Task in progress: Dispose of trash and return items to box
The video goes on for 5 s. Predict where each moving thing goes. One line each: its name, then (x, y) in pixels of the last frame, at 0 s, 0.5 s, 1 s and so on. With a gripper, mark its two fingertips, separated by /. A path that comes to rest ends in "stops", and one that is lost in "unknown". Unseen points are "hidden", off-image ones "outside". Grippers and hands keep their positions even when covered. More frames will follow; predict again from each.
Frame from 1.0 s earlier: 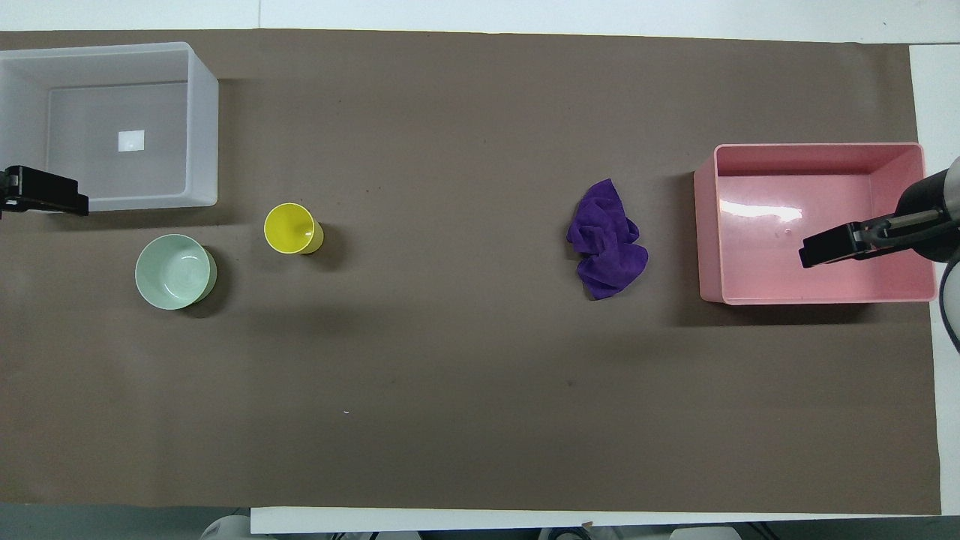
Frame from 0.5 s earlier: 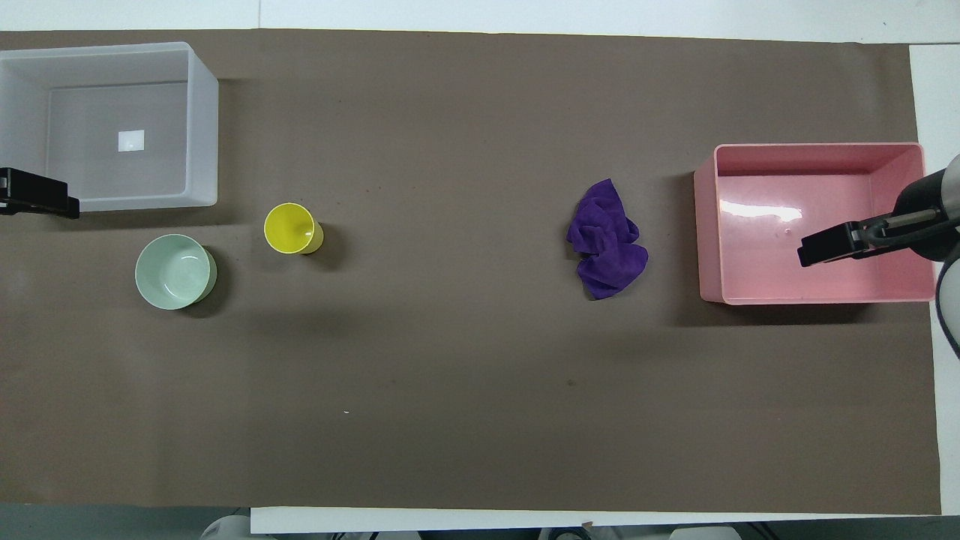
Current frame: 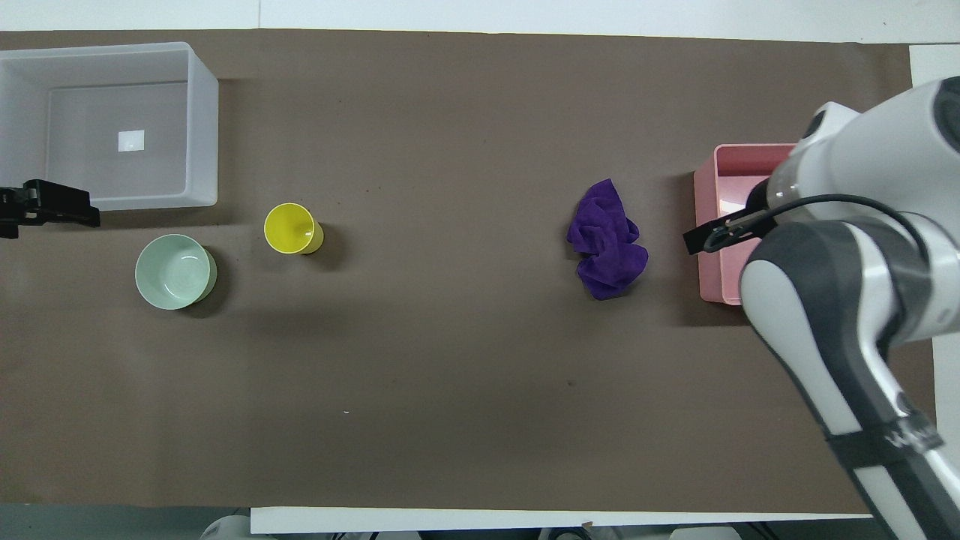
pale green bowl: (175, 272) (175, 272) (177, 271) (164, 247) (101, 155) (120, 131) (139, 134) stops
yellow cup: (293, 229) (293, 229) (293, 229) (293, 229) (293, 229) (293, 229) (293, 229) (293, 229) (293, 229) (289, 236) (235, 164)
purple cloth: (606, 240) (606, 240) (606, 239) (611, 235) (636, 224) (697, 228) (758, 242) (770, 247) (762, 246) stops
robot's left gripper: (90, 217)/(13, 228) (152, 267)/(92, 281) (179, 283)/(151, 291) (145, 269)/(143, 269) (71, 169)/(68, 169) (100, 134)/(98, 135) (112, 118)/(84, 128) (185, 135)/(120, 151) (273, 224)/(217, 235) (270, 239)/(253, 243) (244, 187)/(242, 188)
robot's right gripper: (758, 227)/(696, 246) (660, 224)/(610, 245) (636, 229)/(595, 246) (618, 236)/(610, 238) (640, 219)/(632, 221) (745, 205)/(736, 207) (816, 231)/(808, 232) (787, 243)/(773, 245) (806, 229)/(749, 240) (803, 225)/(739, 239) (840, 236)/(768, 252)

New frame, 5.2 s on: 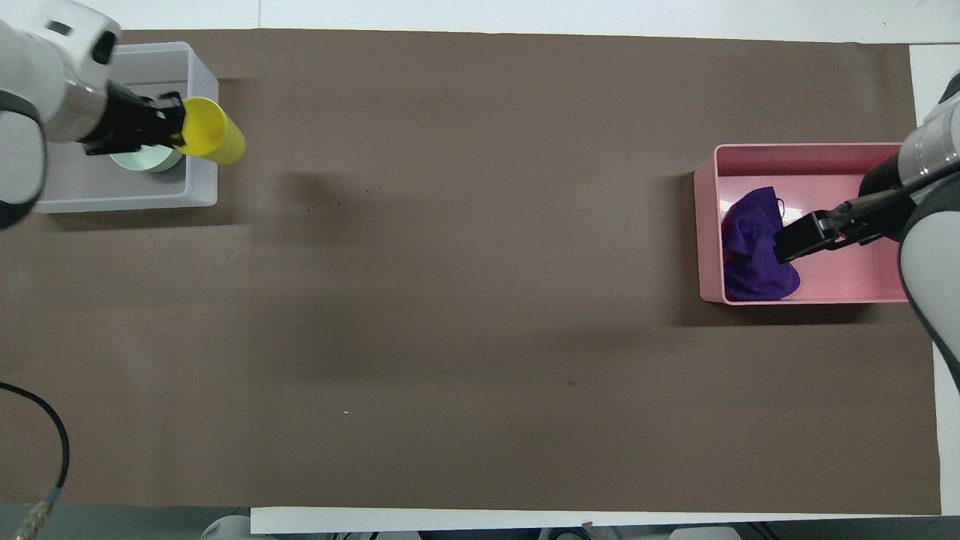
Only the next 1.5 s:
yellow cup: (210, 131) (119, 127) (138, 140) (137, 141)
robot's left gripper: (176, 138)/(173, 139) (90, 138)/(87, 139) (117, 133)/(88, 150) (65, 165)/outside
robot's right gripper: (857, 238)/(781, 255) (889, 250)/(810, 265) stops

